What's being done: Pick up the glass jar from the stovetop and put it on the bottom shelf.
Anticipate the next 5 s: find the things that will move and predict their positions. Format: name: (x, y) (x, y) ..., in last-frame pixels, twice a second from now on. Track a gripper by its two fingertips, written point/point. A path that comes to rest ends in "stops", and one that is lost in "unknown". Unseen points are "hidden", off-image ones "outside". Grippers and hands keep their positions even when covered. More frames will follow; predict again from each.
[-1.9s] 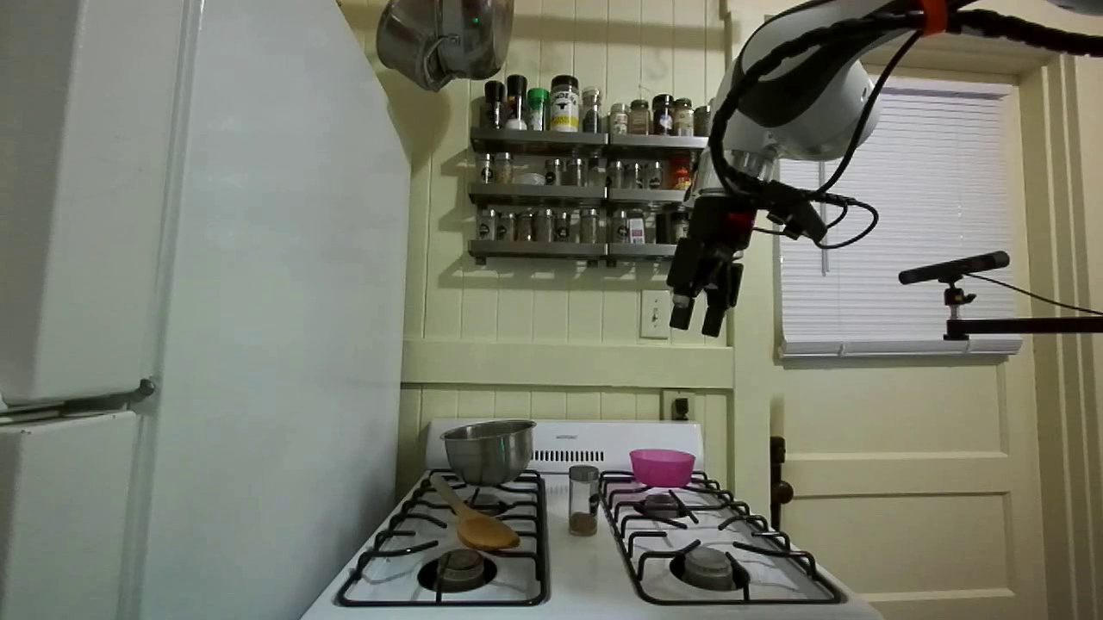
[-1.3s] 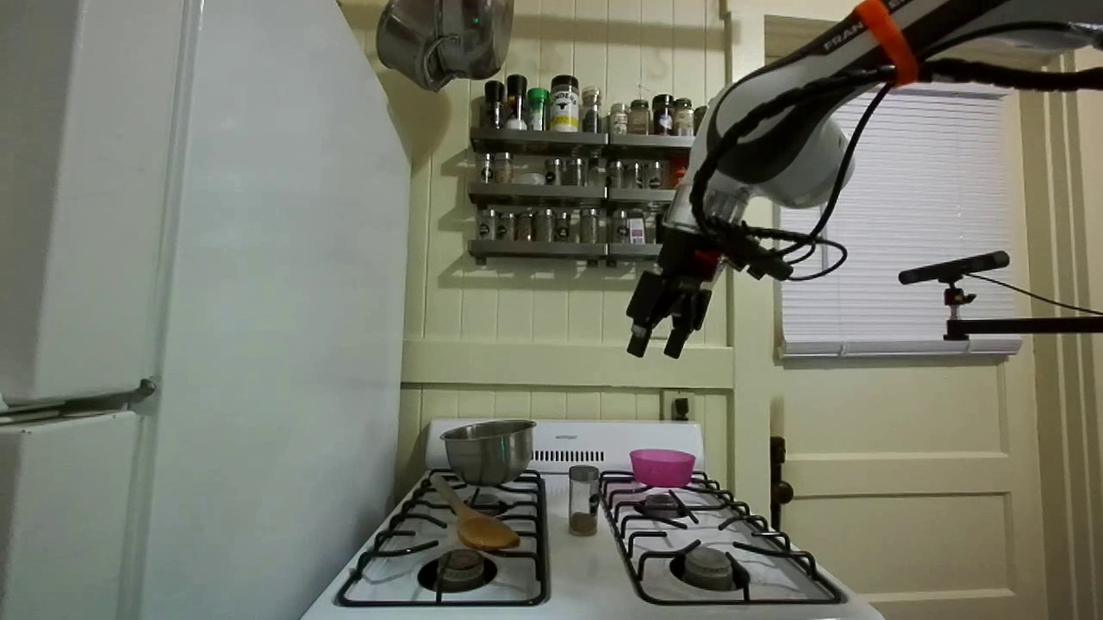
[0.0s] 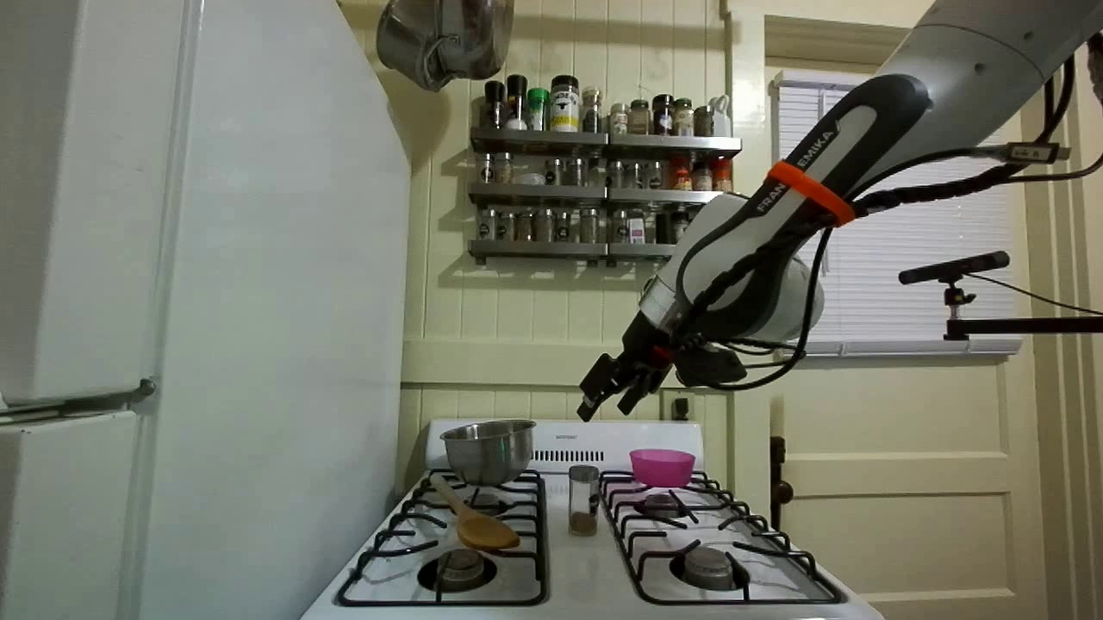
glass spice jar with metal lid: (582, 499) (582, 499) (582, 499) (582, 499) (582, 499) (582, 499) (574, 498) (580, 464) (586, 430) (625, 366) (673, 287)
gripper: (618, 412)/(582, 419) (622, 437)/(586, 448) (606, 479)/(570, 494) (607, 488)/(570, 504) (595, 489)/(558, 505) (584, 485)/(549, 504) (574, 495)/(543, 513) (566, 505)/(548, 516) (565, 458)/(546, 465) (627, 386)/(610, 389) (682, 281)/(663, 281)

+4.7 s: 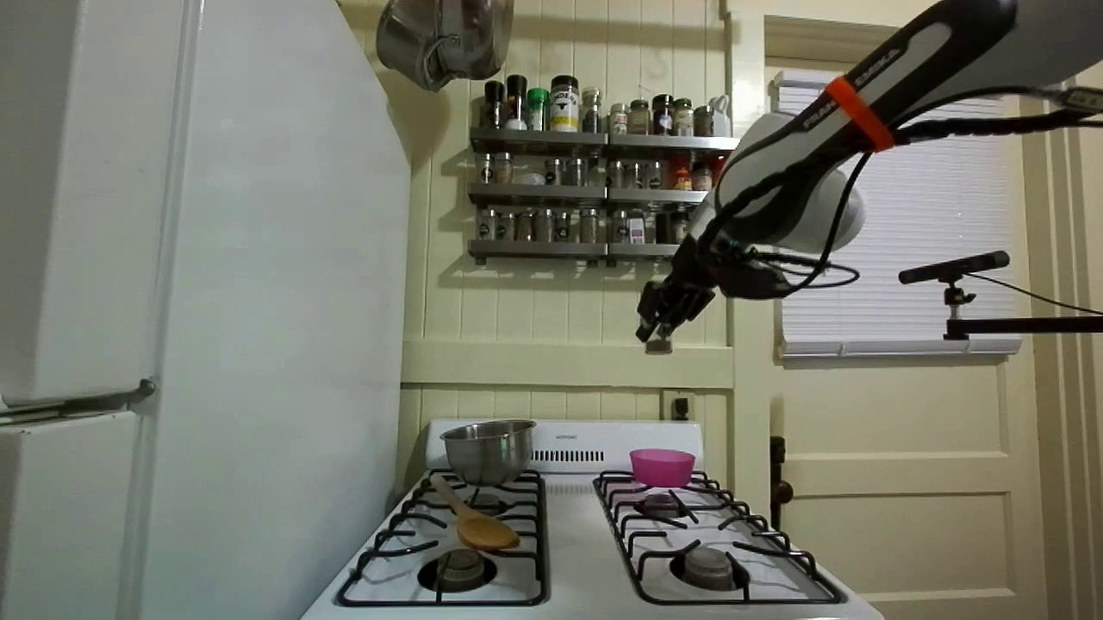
glass spice jar with metal lid: (660, 320) (683, 262) (693, 269) (730, 238) (728, 229) (728, 225) (727, 220) (723, 219) (722, 224) stops
gripper: (658, 339)/(640, 341) (682, 285)/(663, 285) (695, 285)/(675, 285) (739, 252)/(717, 253) (734, 241)/(713, 242) (742, 237)/(721, 237) (738, 228)/(718, 228) (733, 227)/(713, 227) (732, 232)/(712, 232) stops

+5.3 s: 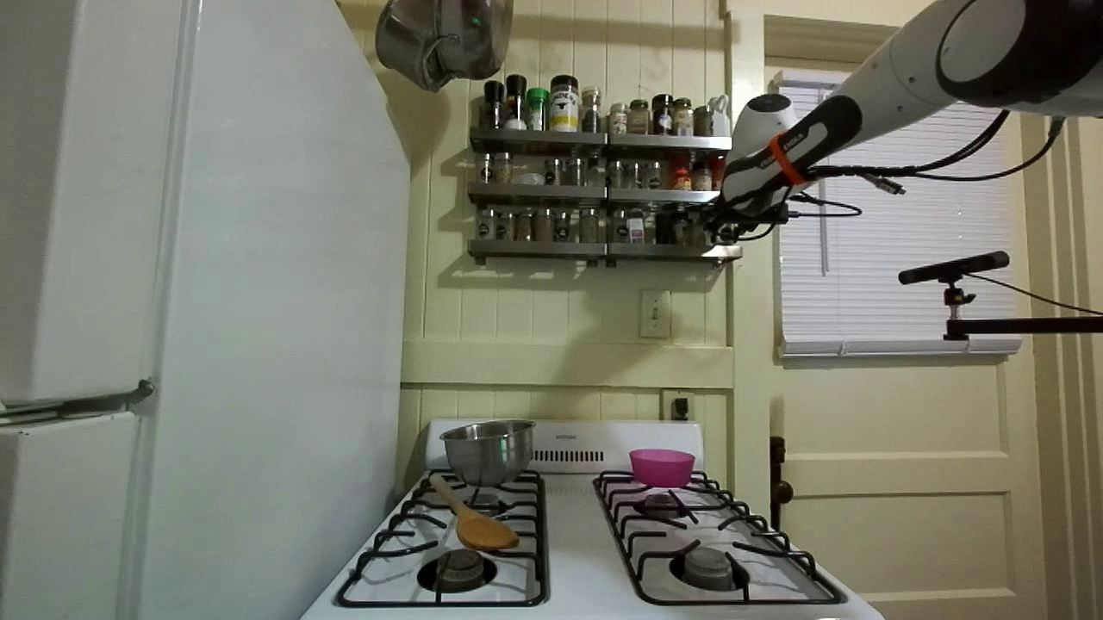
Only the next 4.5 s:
gripper: (732, 241)/(713, 241) (734, 242)/(715, 242) (738, 240)/(718, 241) (735, 242)/(711, 242) (736, 235)/(699, 236) (741, 230)/(703, 230) (740, 228)/(701, 225) (739, 220)/(701, 210) (724, 241)/(688, 228) unknown

